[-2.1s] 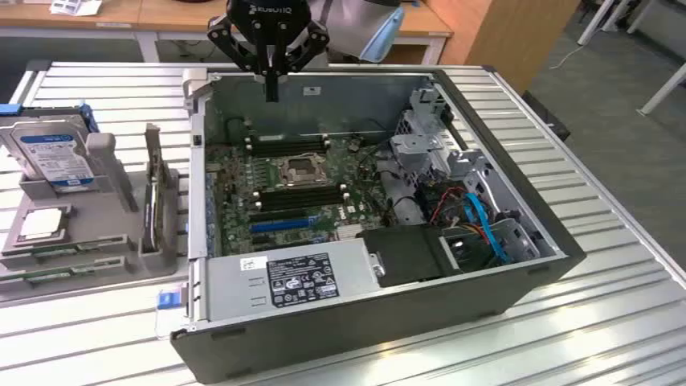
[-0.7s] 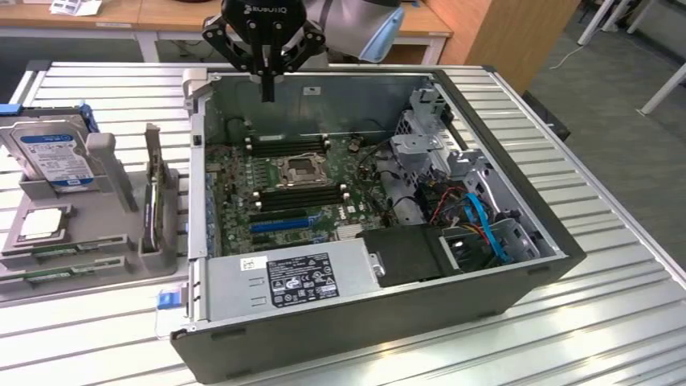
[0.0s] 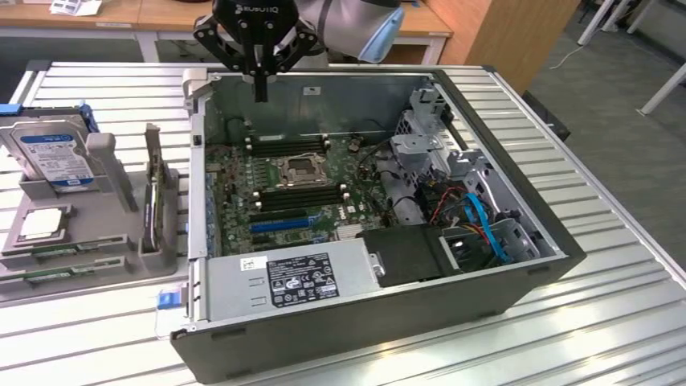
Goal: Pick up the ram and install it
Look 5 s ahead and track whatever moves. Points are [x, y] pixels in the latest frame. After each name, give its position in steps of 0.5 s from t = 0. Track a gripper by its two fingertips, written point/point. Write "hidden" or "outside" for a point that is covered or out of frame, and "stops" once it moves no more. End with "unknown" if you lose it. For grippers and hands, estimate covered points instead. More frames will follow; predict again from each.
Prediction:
gripper: [262, 99]/[262, 99] [258, 99]/[258, 99] [254, 99]/[253, 99] [248, 99]/[248, 99] [242, 99]/[242, 99] [235, 99]/[235, 99] [229, 99]/[229, 99] [223, 100]/[223, 100] [217, 100]/[217, 100] [210, 100]/[210, 100] [204, 100]/[203, 100]

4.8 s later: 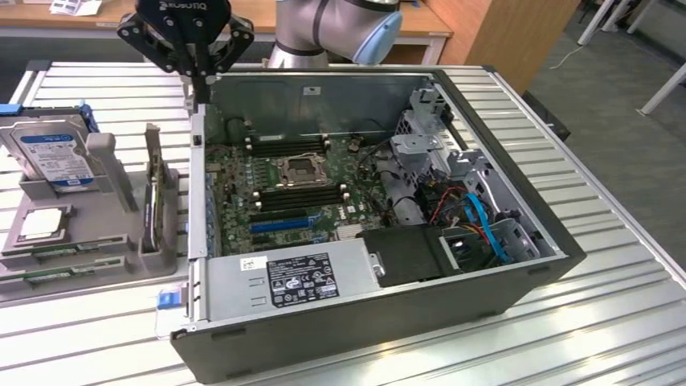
gripper: [206, 100]/[206, 100] [199, 100]/[199, 100] [190, 100]/[190, 100] [182, 101]/[182, 101] [176, 101]/[175, 101] [170, 101]/[170, 101] [164, 101]/[164, 101] [161, 101]/[161, 101] [160, 101]/[160, 101] [159, 101]/[159, 101] [154, 102]/[154, 102]

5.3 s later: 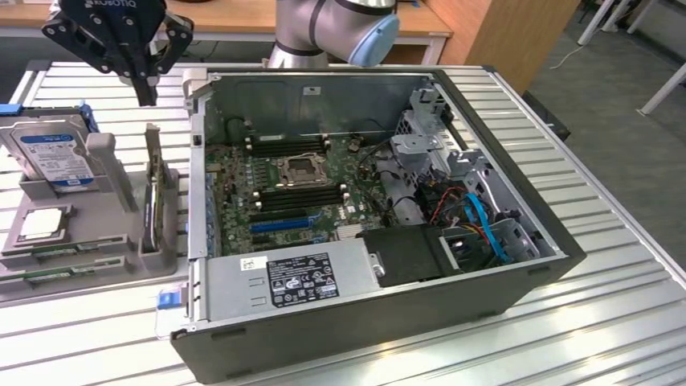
gripper: [152, 102]/[152, 102] [148, 102]/[148, 102] [143, 102]/[143, 102] [135, 102]/[135, 102] [129, 102]/[129, 102] [122, 103]/[122, 103] [114, 103]/[114, 103] [108, 103]/[107, 103] [101, 103]/[100, 103] [93, 104]/[92, 104] [84, 104]/[84, 104]

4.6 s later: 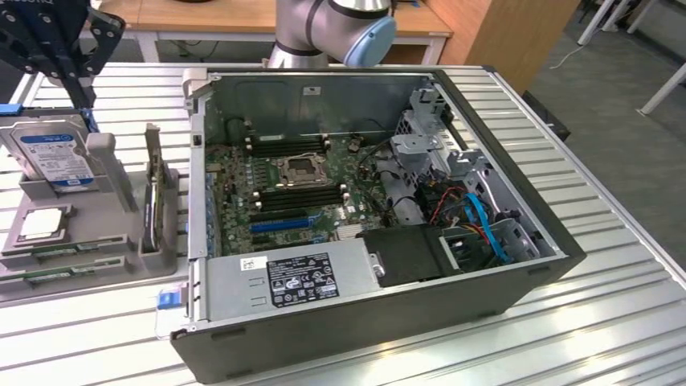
gripper: [91, 104]/[91, 104] [82, 104]/[82, 104] [74, 104]/[74, 104] [67, 105]/[66, 105] [60, 105]/[59, 105] [54, 105]/[54, 105] [48, 105]/[47, 105] [42, 106]/[42, 106] stops

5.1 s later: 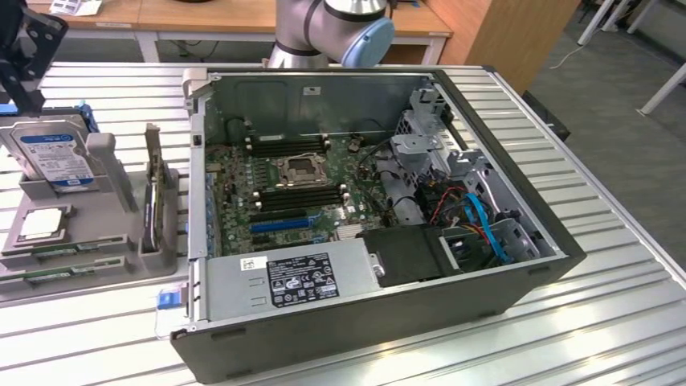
gripper: [39, 108]/[39, 108] [36, 111]/[35, 111] [32, 115]/[32, 115] [30, 119]/[30, 119] stops

